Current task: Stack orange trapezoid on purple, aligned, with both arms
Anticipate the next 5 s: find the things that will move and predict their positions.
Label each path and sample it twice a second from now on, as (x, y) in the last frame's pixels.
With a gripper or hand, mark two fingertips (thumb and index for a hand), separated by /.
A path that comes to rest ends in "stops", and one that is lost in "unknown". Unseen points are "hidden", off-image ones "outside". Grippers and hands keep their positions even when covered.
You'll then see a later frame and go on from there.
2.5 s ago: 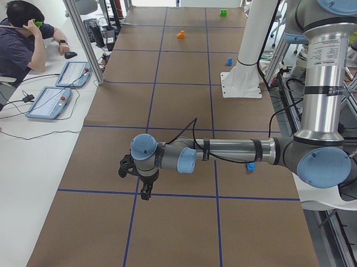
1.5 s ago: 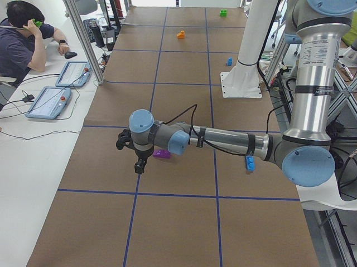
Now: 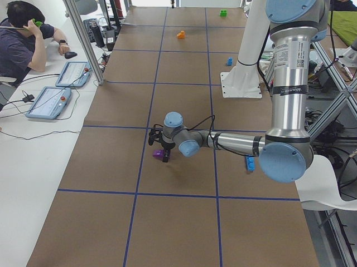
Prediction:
purple trapezoid block: (161, 154) (158, 143) (155, 131) (151, 97) (155, 83) (158, 79) (160, 81) stops
human hand on the right: (60, 54)/(65, 54) (60, 54)/(65, 54) (60, 54)/(65, 54) (60, 54)/(65, 54) (60, 54)/(65, 54) (60, 54)/(65, 54) (60, 54)/(65, 54) (60, 54)/(65, 54) (59, 53)/(64, 54) (57, 51)/(61, 53) (55, 49)/(58, 53)
robot's left gripper: (165, 161)/(167, 148) (168, 156)/(168, 151) (161, 135)/(162, 130) (155, 101)/(157, 97) (158, 84)/(160, 80) (162, 82)/(164, 79) (163, 84)/(165, 82) (157, 83)/(164, 77) (149, 75)/(156, 67) (148, 68)/(155, 60) (149, 68)/(155, 60)
robot's right gripper: (174, 9)/(172, 6) (173, 9)/(171, 5) (172, 9)/(171, 5) (172, 9)/(170, 5) (172, 9)/(171, 6) (172, 10)/(171, 6) (172, 10)/(171, 6) (172, 10)/(171, 6) (172, 14)/(171, 11) (179, 27)/(178, 23) (182, 35)/(181, 30)

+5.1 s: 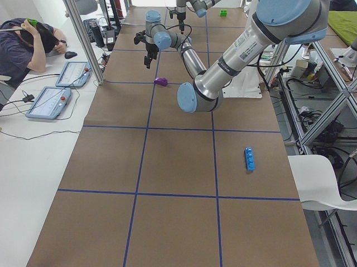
orange trapezoid block: hidden hidden (180, 35) (178, 36) (174, 41) (169, 52) (163, 62) (162, 68) (163, 71) (163, 74) (162, 75)
human hand on the left: (26, 21)/(22, 26) (27, 21)/(22, 26) (27, 20)/(22, 25) (18, 19)/(13, 23) (13, 19)/(9, 21) outside outside outside outside outside outside
robot's left gripper: (149, 68)/(155, 60) (149, 71)/(156, 63) (150, 73)/(156, 65) (150, 73)/(156, 65) (144, 79)/(151, 71) (132, 103)/(142, 94) (130, 131)/(140, 121) (131, 140)/(142, 129) stops
robot's right gripper: (182, 35)/(181, 31) (184, 38)/(182, 34) (183, 38)/(182, 35) (182, 38)/(182, 36) (171, 40)/(172, 39) (163, 49)/(164, 47) (161, 62)/(163, 60) (162, 73)/(165, 70) (162, 75)/(165, 73) stops

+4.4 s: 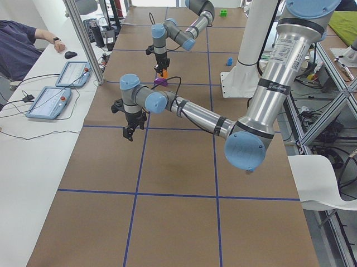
robot's right gripper: (162, 76)/(165, 74) (161, 77)/(164, 75) (161, 78)/(164, 75) (161, 78)/(164, 76) (161, 78)/(164, 76) (161, 79)/(163, 76) (161, 80)/(164, 77) (161, 80)/(164, 78) (161, 81)/(164, 78) (158, 81)/(164, 74) (150, 60)/(157, 56)

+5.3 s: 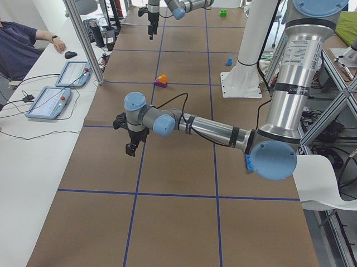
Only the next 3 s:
green-handled reacher tool: hidden hidden hidden hidden (23, 8) (67, 34) (103, 56)
human hand on the left: outside outside outside outside (30, 24)/(35, 24) (46, 40)/(51, 43) (59, 54)/(64, 58)
robot's left gripper: (133, 155)/(144, 143) (141, 182)/(151, 166) (151, 200)/(160, 182) (155, 200)/(163, 182) (160, 197)/(166, 178) stops
robot's right gripper: (151, 40)/(155, 35) (160, 18)/(160, 14) (168, 12)/(169, 8) (173, 11)/(174, 8) (175, 11)/(176, 7) (175, 8)/(175, 4) (175, 7)/(176, 2)

